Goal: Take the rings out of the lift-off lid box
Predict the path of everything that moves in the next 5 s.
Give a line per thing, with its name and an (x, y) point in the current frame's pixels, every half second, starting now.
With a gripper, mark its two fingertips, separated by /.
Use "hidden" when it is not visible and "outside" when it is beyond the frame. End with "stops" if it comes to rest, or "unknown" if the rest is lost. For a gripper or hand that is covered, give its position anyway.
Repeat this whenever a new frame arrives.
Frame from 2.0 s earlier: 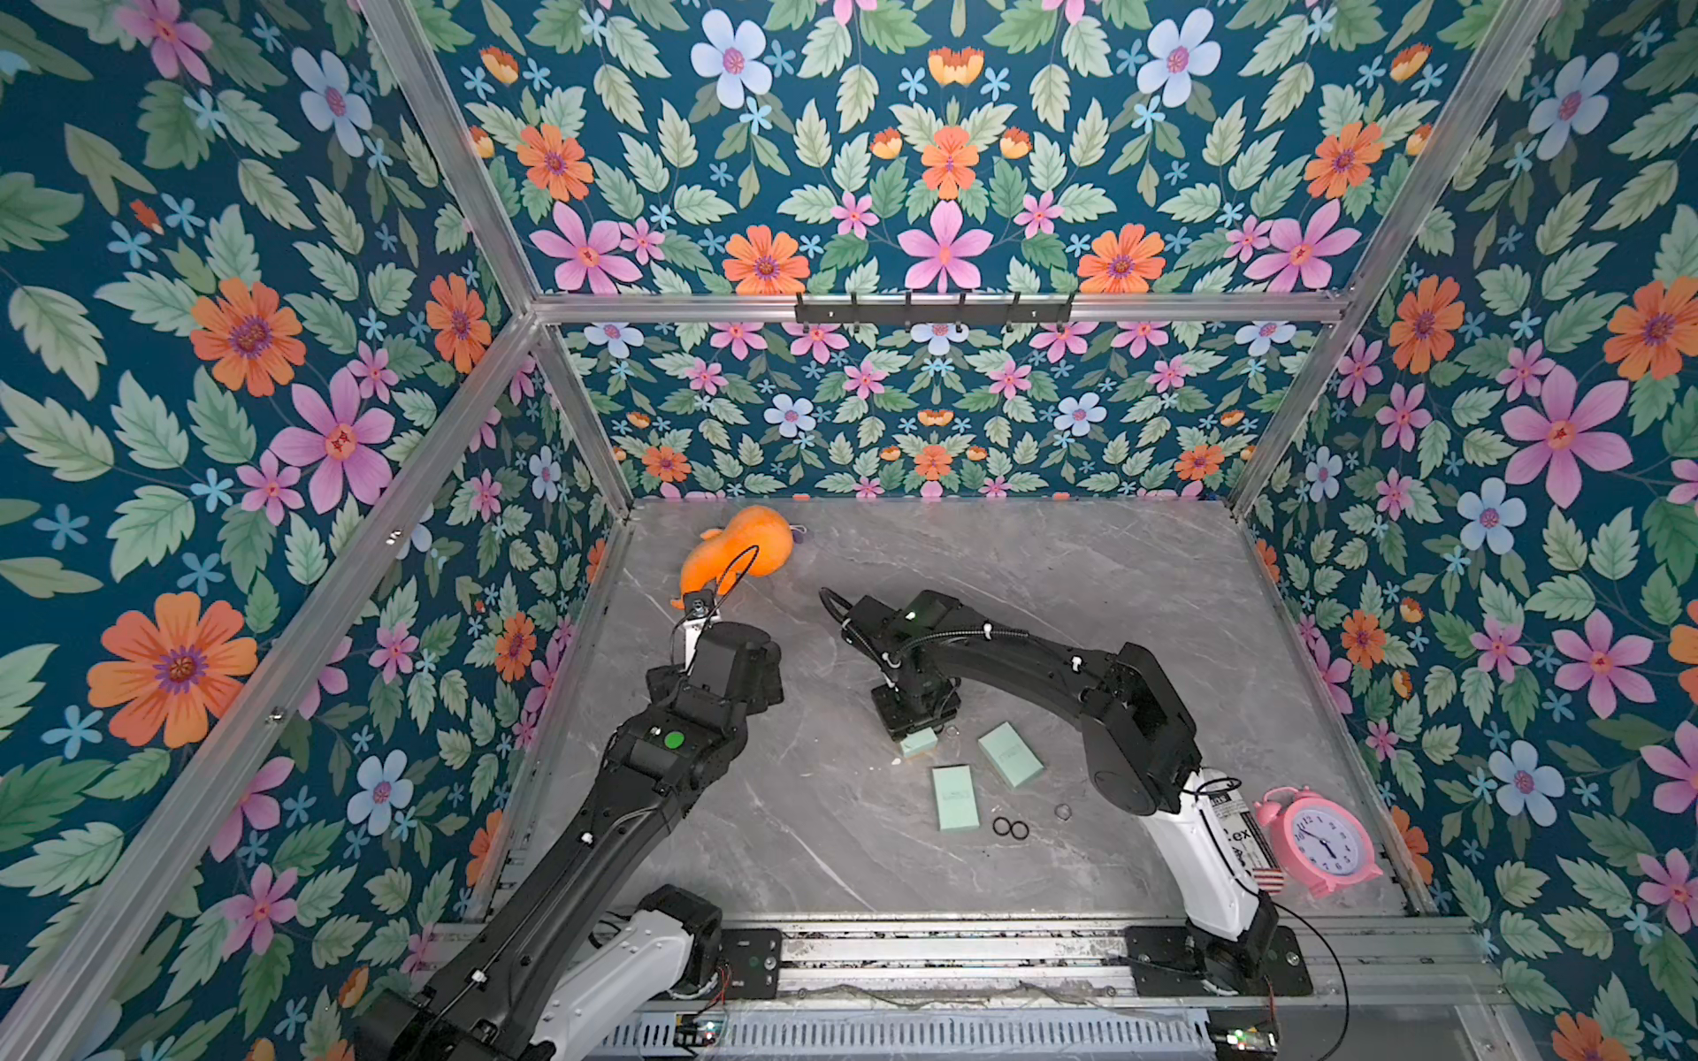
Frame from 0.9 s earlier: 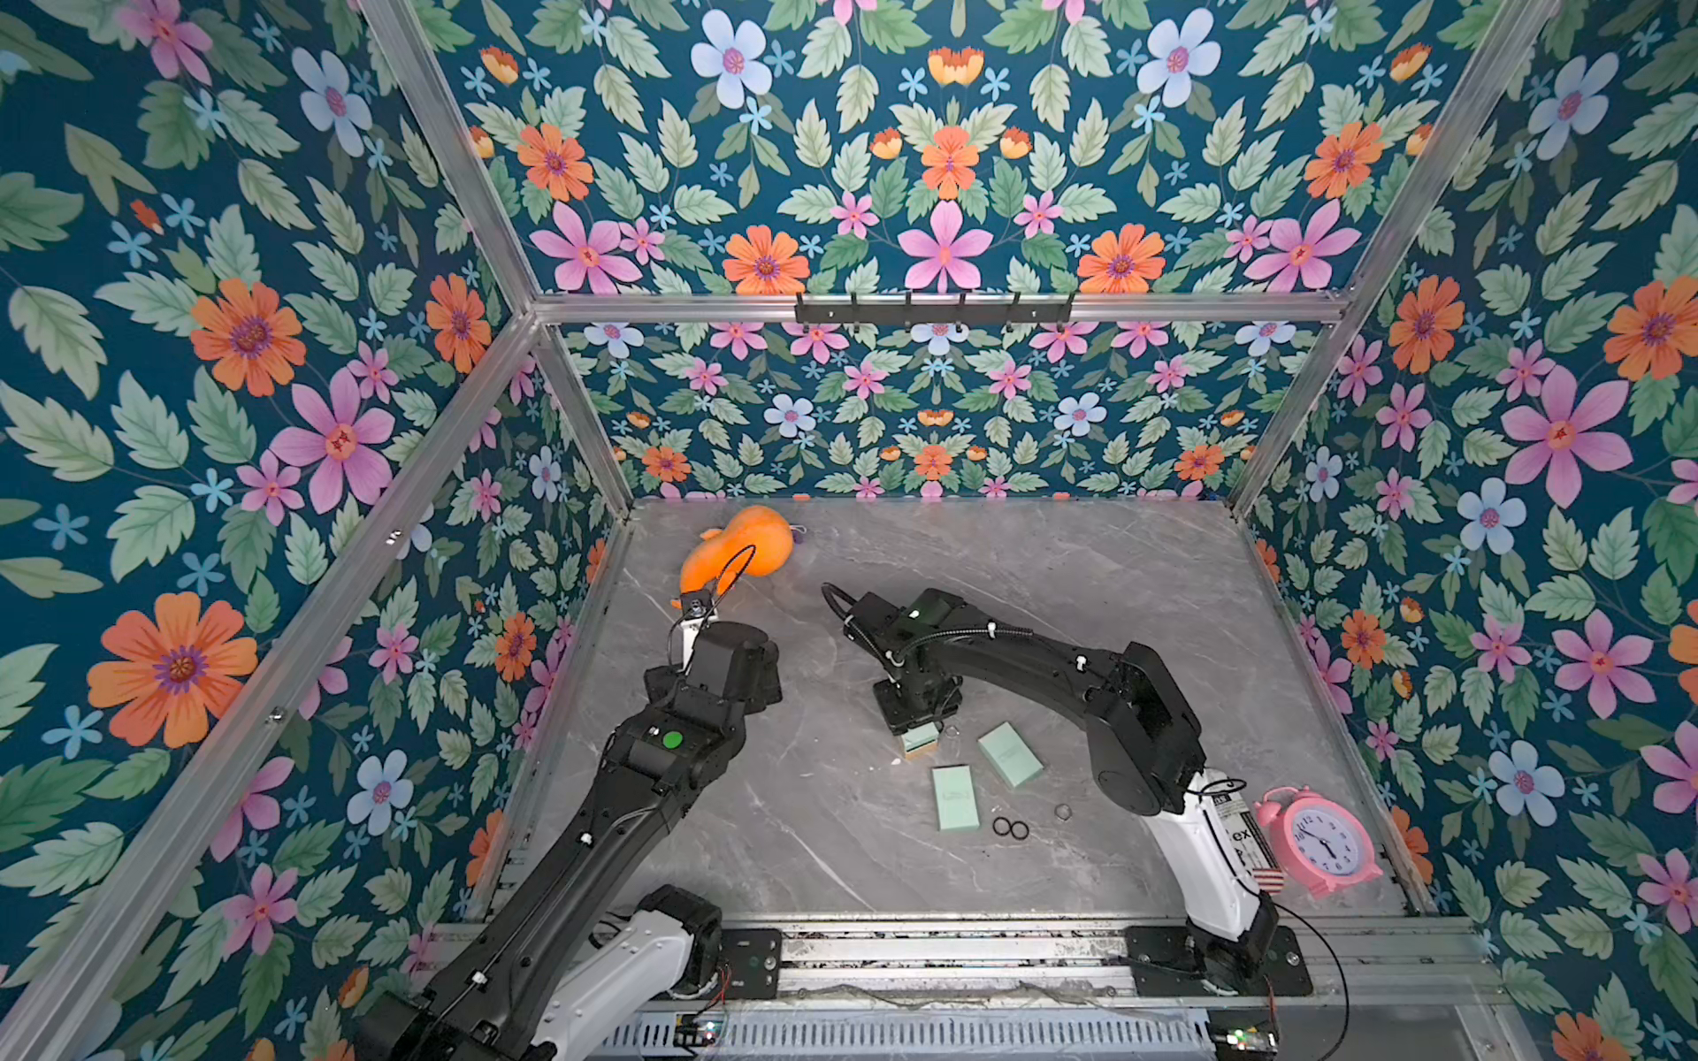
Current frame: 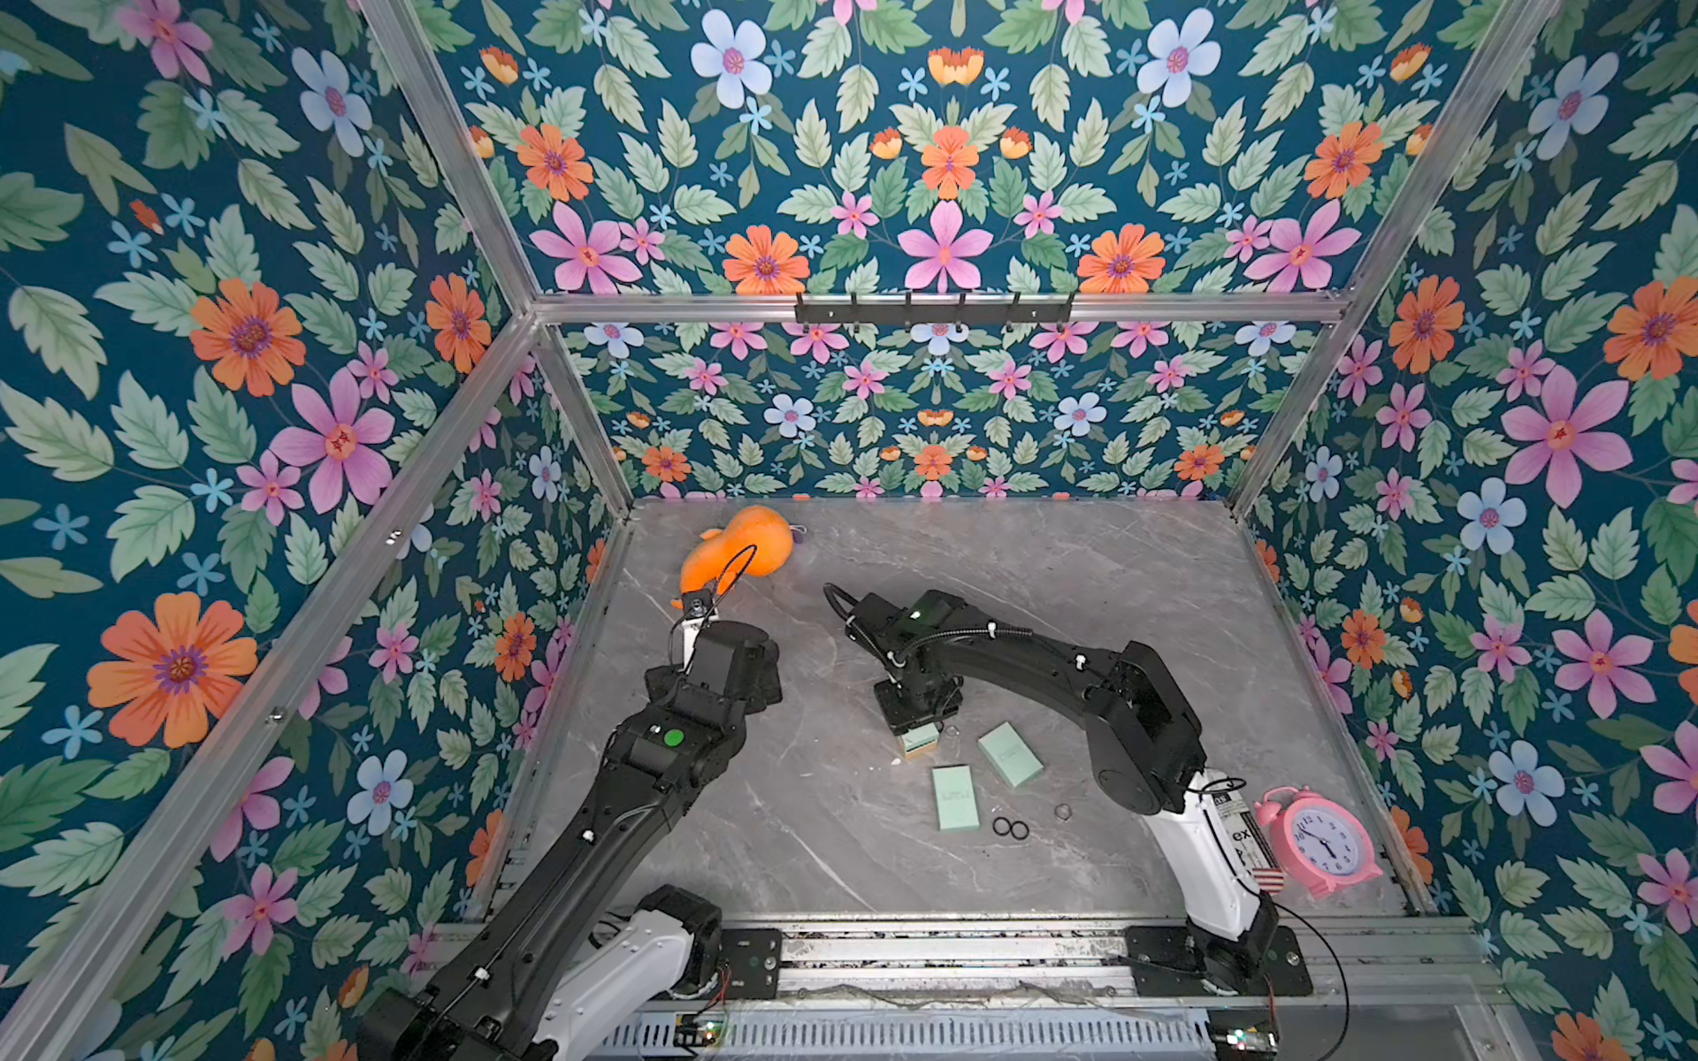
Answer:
robot's right gripper: (901, 728)/(930, 717) (902, 730)/(931, 719) (900, 733)/(930, 722) (900, 736)/(931, 725) (894, 734)/(931, 721) (897, 731)/(922, 723) (897, 739)/(920, 731) (893, 732)/(916, 725) (890, 730)/(913, 723) (877, 694)/(904, 686) (938, 654)/(1004, 641)

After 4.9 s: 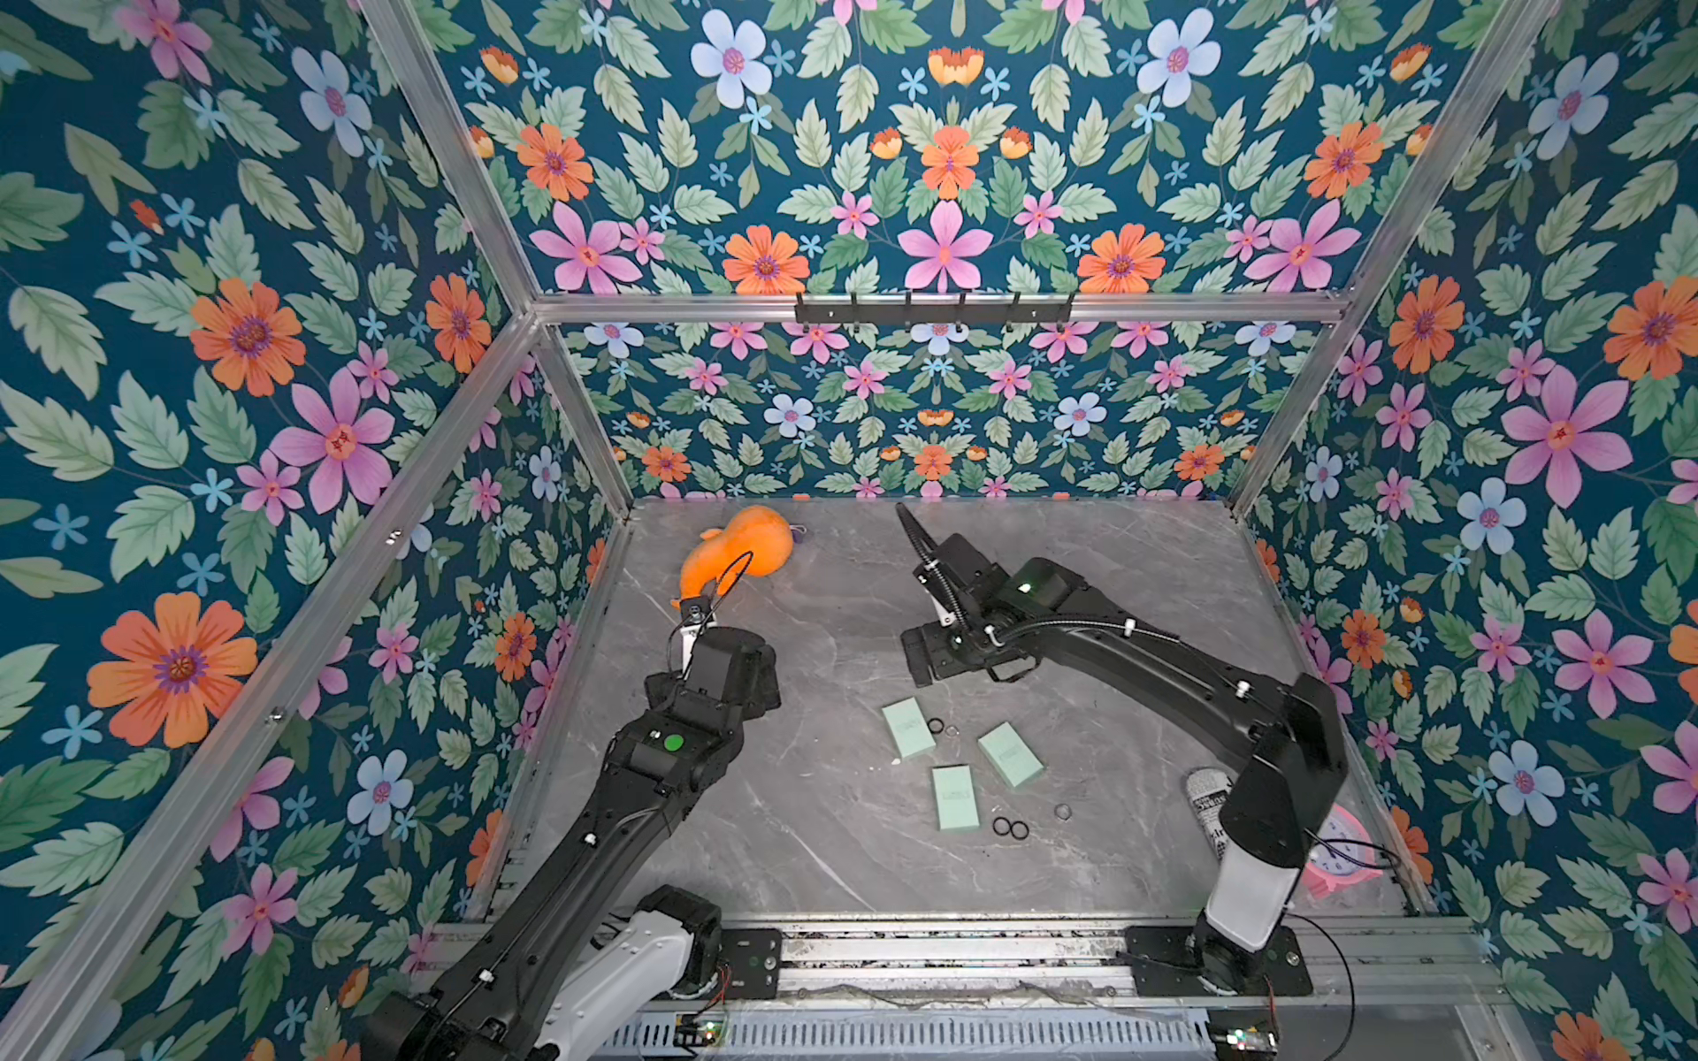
robot's left gripper: (680, 678)/(755, 663) (682, 681)/(756, 665) (690, 682)/(762, 666) (696, 674)/(768, 659) (702, 667)/(774, 657) (708, 664)/(780, 658) (696, 658)/(765, 648) (668, 668)/(736, 655) (670, 651)/(736, 638) (649, 654)/(714, 638) (665, 648)/(729, 637)
robot's right gripper: (911, 666)/(974, 648) (1009, 635)/(1074, 630) (1095, 627)/(1165, 632) (1134, 640)/(1205, 647) (1139, 646)/(1207, 655) (1128, 653)/(1193, 660) (1146, 646)/(1212, 659) stops

